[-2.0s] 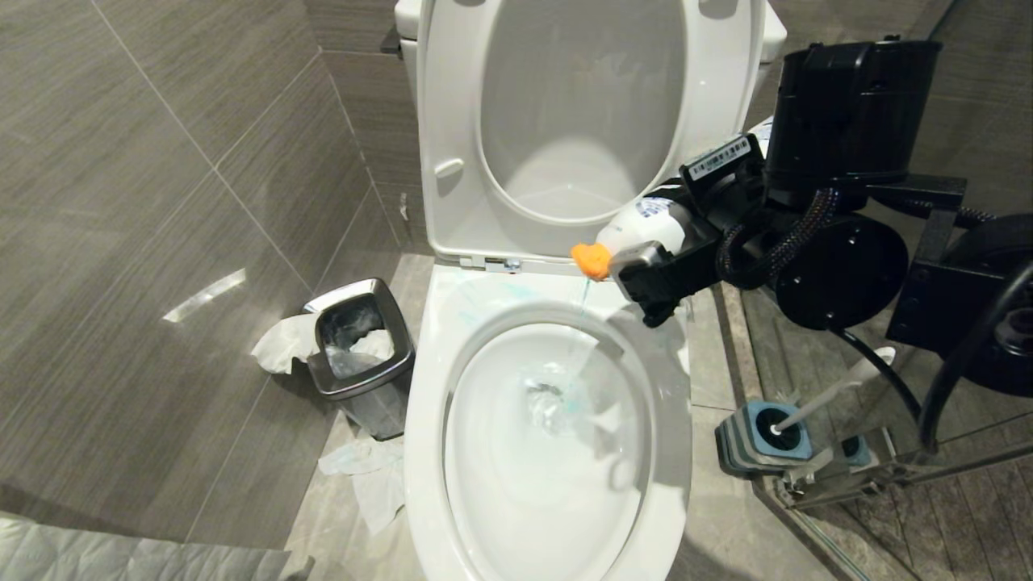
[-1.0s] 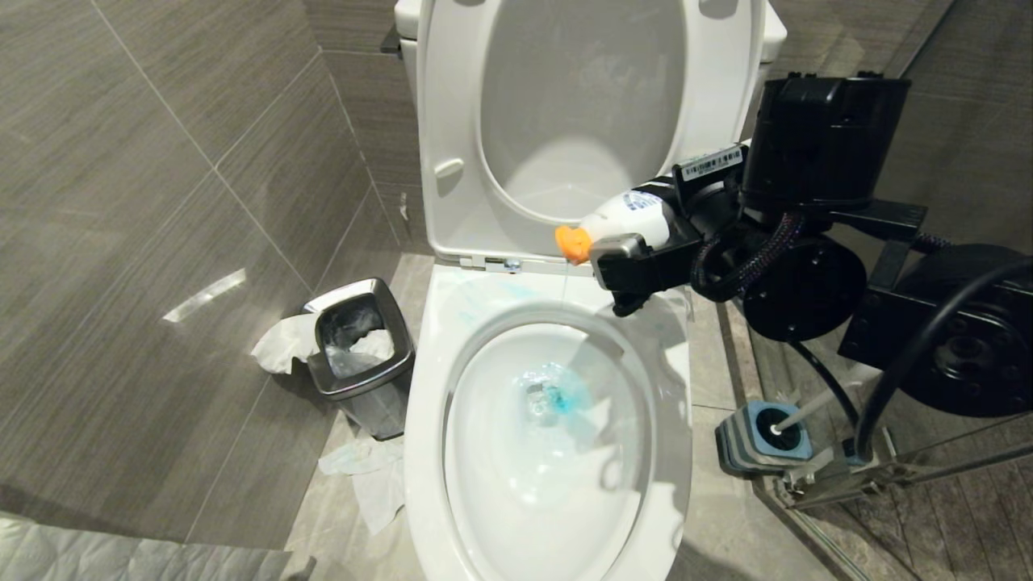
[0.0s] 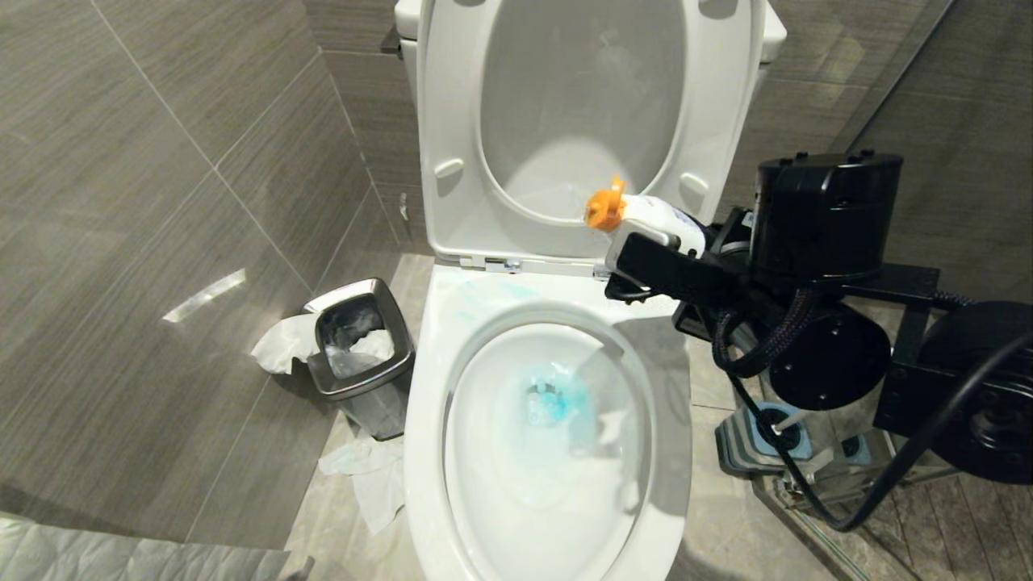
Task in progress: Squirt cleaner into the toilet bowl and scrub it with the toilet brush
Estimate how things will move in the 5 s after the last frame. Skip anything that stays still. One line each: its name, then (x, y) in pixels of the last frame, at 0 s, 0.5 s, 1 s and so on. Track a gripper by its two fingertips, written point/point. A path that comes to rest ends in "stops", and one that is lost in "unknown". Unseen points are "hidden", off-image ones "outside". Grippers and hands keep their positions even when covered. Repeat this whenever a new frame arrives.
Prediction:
white cleaner bottle with orange cap: (692, 258) (731, 268) (773, 266) (815, 267) (785, 271) (753, 289) (738, 299) (724, 305) (717, 297) stops
robot's right gripper: (681, 271)/(705, 229) (699, 280)/(734, 247) (742, 285)/(782, 265) (782, 280)/(817, 267) (758, 277)/(789, 267) (729, 297)/(758, 289) (713, 303)/(740, 295) (699, 309)/(726, 304) (694, 303)/(720, 297) (688, 298)/(714, 292) (685, 299)/(710, 293)

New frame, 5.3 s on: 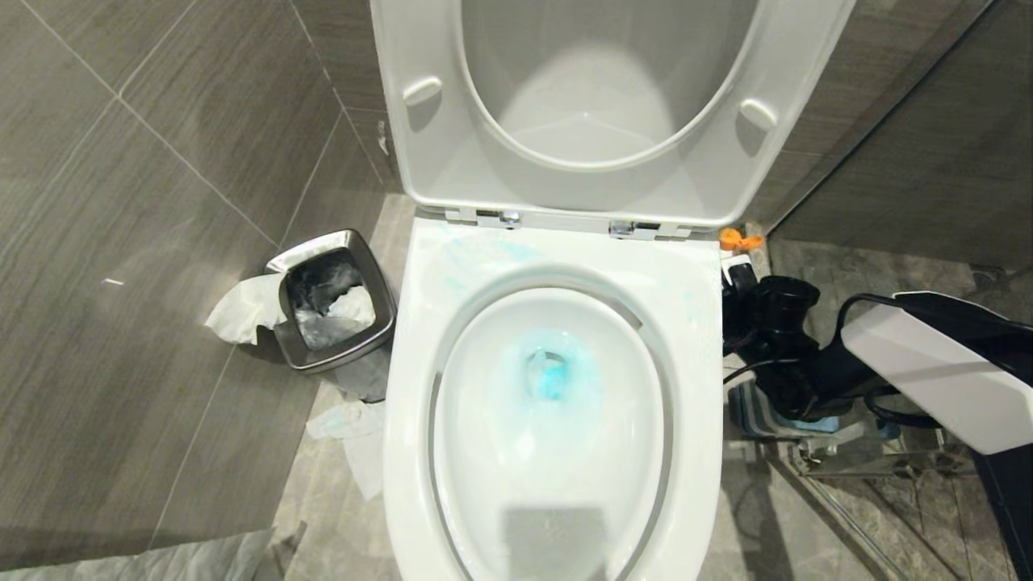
robot's right gripper: (685, 295)/(710, 289) (685, 285)/(711, 280) (687, 267)/(713, 262) (688, 254)/(714, 249) (689, 254)/(715, 250) (691, 251)/(717, 246) (691, 249)/(718, 244) (691, 247)/(718, 243) (692, 248)/(719, 244) (685, 247)/(729, 239) (682, 251)/(734, 242)

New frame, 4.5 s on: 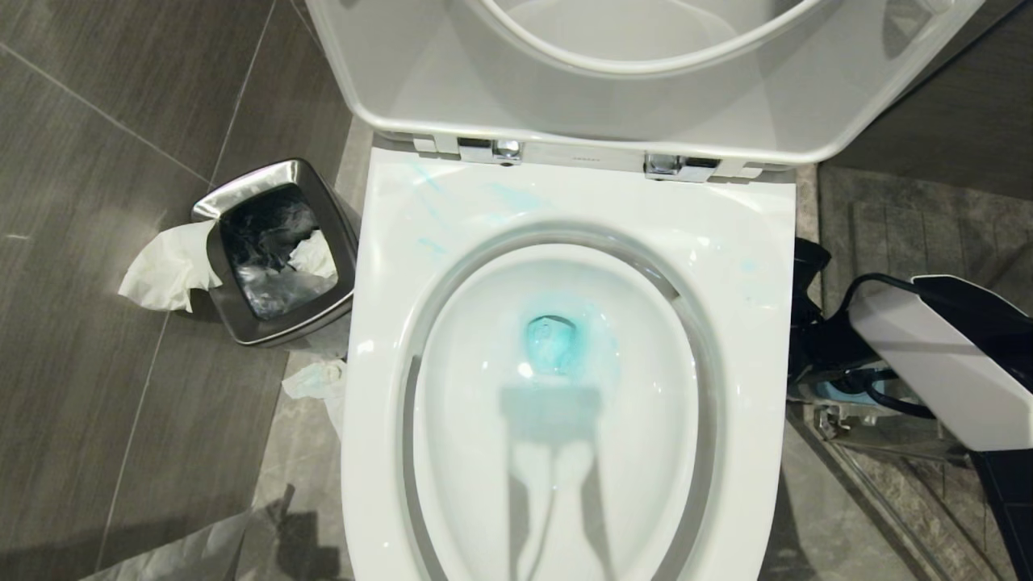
robot's right gripper: (684, 246)/(730, 239) (682, 252)/(734, 243) (680, 265)/(738, 254) (703, 274)/(769, 260) (774, 273)/(863, 255) (873, 298)/(982, 280) (951, 336)/outside outside outside outside outside

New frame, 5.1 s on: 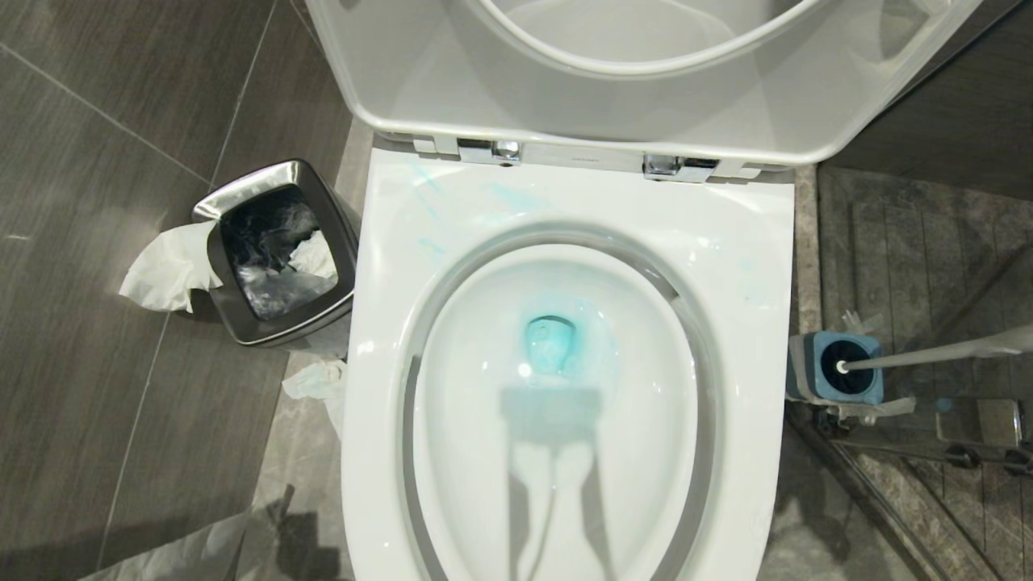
robot's right gripper: outside outside outside outside (1022, 529)/(1024, 529) (977, 479)/(1009, 478) (948, 481)/(1031, 483) (922, 472)/(1022, 478) (900, 433)/(1006, 444) (880, 402)/(982, 413) (879, 393)/(981, 401)

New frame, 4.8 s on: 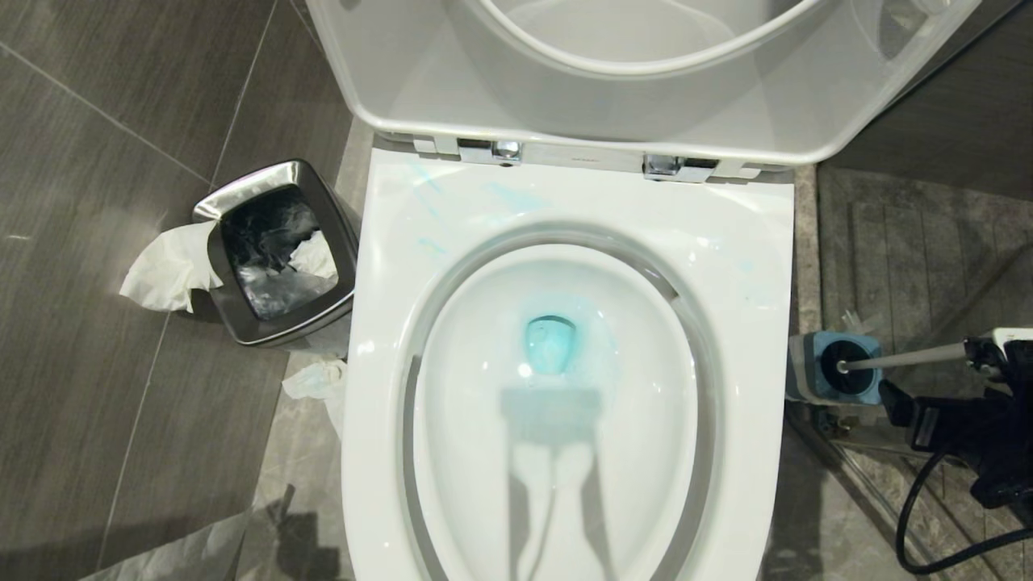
toilet brush with white handle and dark bristles: (923, 355) (923, 355) (923, 355) (923, 355) (923, 355) (923, 355) (924, 351) (925, 346) (929, 345) (942, 342) (960, 334)
robot's right gripper: (874, 394)/(975, 402) (892, 384)/(995, 391) (882, 364)/(980, 369) (878, 344)/(974, 348) (877, 339)/(973, 342) (878, 337)/(975, 339) (899, 338)/(950, 339) (915, 339)/(933, 339) (914, 347)/(932, 348) (935, 345)/(955, 345) (980, 327)/(998, 327)

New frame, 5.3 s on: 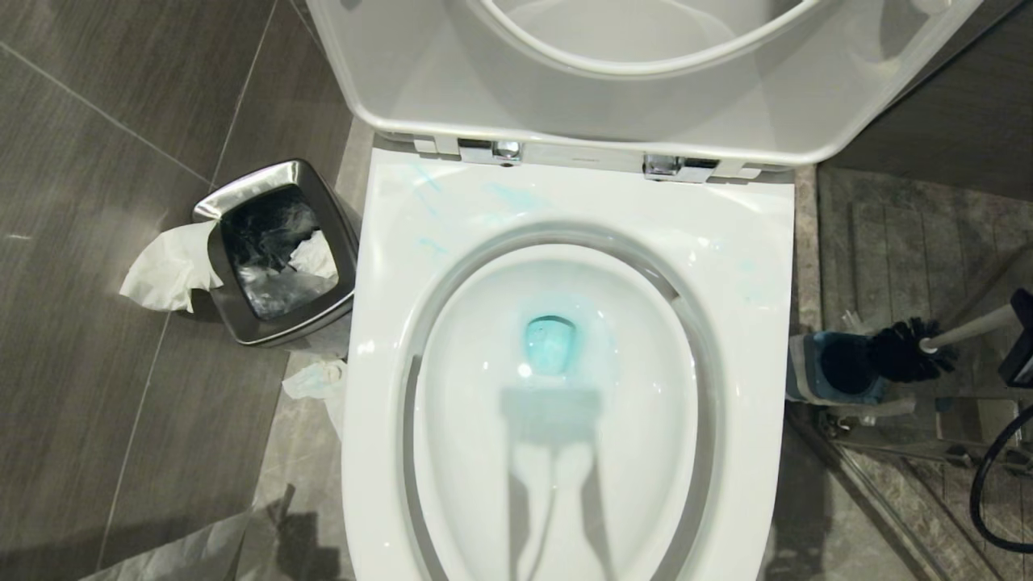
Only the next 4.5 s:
toilet brush with white handle and dark bristles: (972, 328) (973, 305) (968, 291) (970, 274) (978, 252) (998, 234) (1018, 230) (1028, 243) (1031, 269) (1011, 253)
robot's right gripper: (1013, 305)/(1031, 305) outside outside outside outside outside outside outside stops

